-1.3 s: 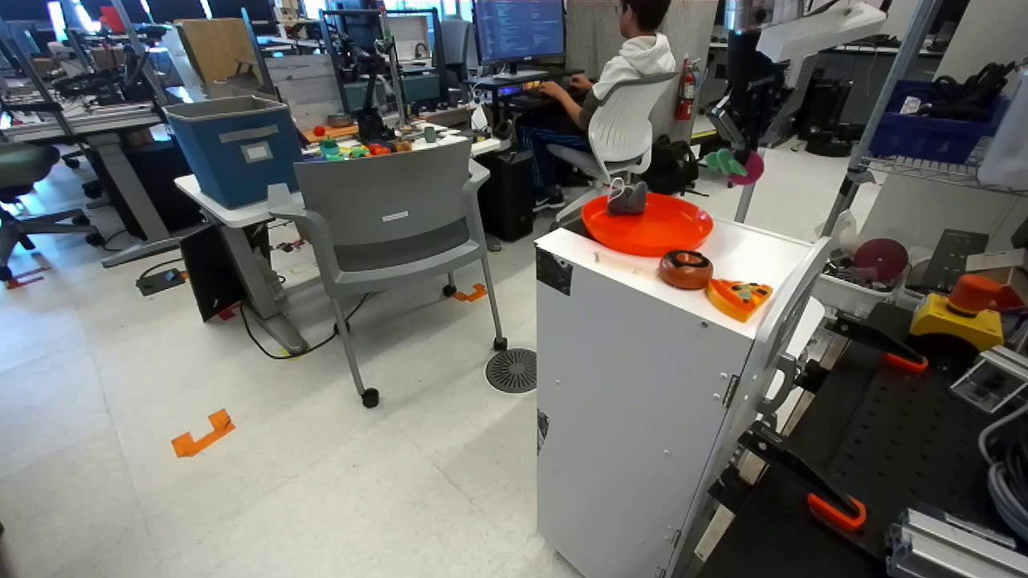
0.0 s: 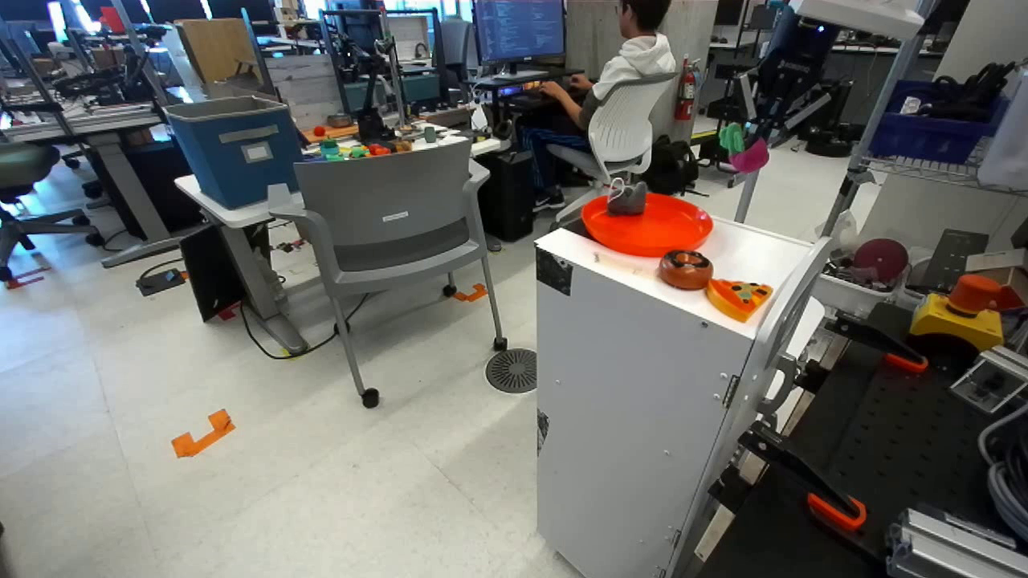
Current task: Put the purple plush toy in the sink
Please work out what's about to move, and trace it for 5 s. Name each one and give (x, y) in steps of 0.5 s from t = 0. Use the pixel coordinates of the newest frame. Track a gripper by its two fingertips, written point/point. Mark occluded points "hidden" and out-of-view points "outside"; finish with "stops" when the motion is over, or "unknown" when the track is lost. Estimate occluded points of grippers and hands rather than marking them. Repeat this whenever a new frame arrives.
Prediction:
purple plush toy with green leaves: (745, 151) (775, 153) (788, 163) (795, 169) hidden hidden hidden hidden hidden hidden hidden
gripper: (755, 154)/(750, 153) (785, 158)/(780, 156) (799, 167)/(794, 166) (810, 170)/(797, 169) (832, 170)/(784, 164) (842, 166)/(777, 159) (828, 169)/(763, 164) (825, 161)/(769, 171) (786, 157)/(744, 174) (767, 145)/(728, 159) (790, 142)/(748, 153)

